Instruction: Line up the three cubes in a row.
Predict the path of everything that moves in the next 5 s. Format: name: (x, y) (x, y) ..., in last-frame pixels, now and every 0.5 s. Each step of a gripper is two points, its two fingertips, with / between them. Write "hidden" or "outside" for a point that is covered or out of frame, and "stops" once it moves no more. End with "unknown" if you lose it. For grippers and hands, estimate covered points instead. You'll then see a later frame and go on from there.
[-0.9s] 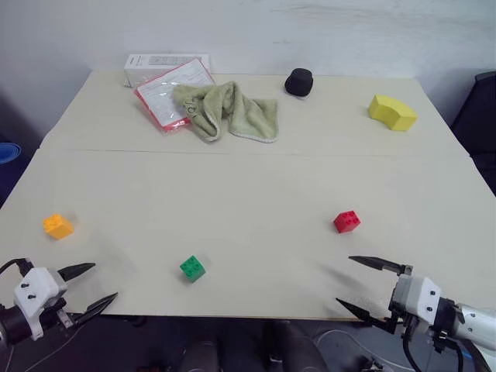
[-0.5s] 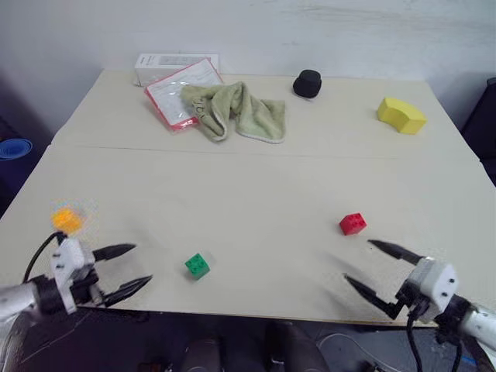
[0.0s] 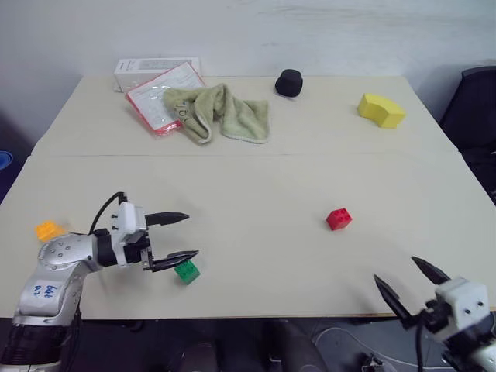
red toy brick: (346, 221) (346, 221) (323, 220) (294, 222) (297, 228) stops
green toy brick: (188, 270) (188, 270) (188, 270) (188, 270) (188, 270) (188, 270) (188, 270) (185, 265) (227, 226) (259, 227) (257, 227)
left gripper: (190, 216)/(199, 251) (203, 215)/(212, 250) (198, 217)/(209, 252) (198, 212)/(210, 247) (187, 207)/(202, 239) (110, 253)/(128, 283) (147, 256)/(169, 284) (174, 255)/(191, 271) (229, 216)/(236, 235) (262, 218)/(266, 236) (239, 218)/(247, 236)
right gripper: (412, 257)/(374, 274) (360, 205)/(328, 213) (332, 213)/(317, 227) (295, 212)/(293, 231) (291, 209)/(297, 241) (329, 215)/(328, 257) (309, 231)/(312, 280) (307, 249)/(311, 298) (327, 246)/(315, 291) (350, 223)/(325, 261) (348, 216)/(322, 254)

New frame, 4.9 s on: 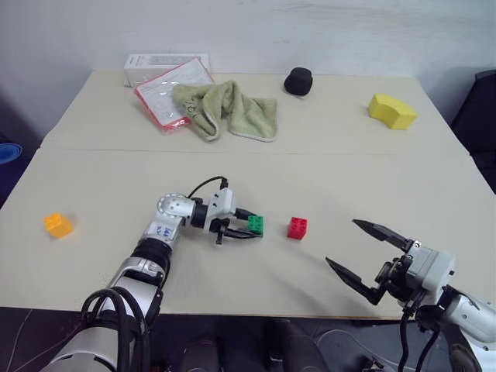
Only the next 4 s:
orange toy brick: (57, 226) (57, 226) (57, 226) (57, 226) (61, 222) (117, 219) (202, 223) (215, 222) (215, 222)
left gripper: (258, 217)/(262, 236) (165, 220)/(185, 239) (70, 237)/(104, 242) (22, 244)/(64, 231) (46, 219)/(81, 212) (112, 215)/(127, 219) (206, 215)/(208, 234) (222, 213)/(222, 236) (175, 212)/(174, 247)
right gripper: (352, 220)/(325, 257) (331, 200)/(310, 241) (310, 187)/(293, 231) (296, 187)/(283, 231) (297, 191)/(283, 233) (317, 200)/(299, 240) (343, 211)/(321, 248) (346, 216)/(321, 253) (360, 218)/(348, 264)

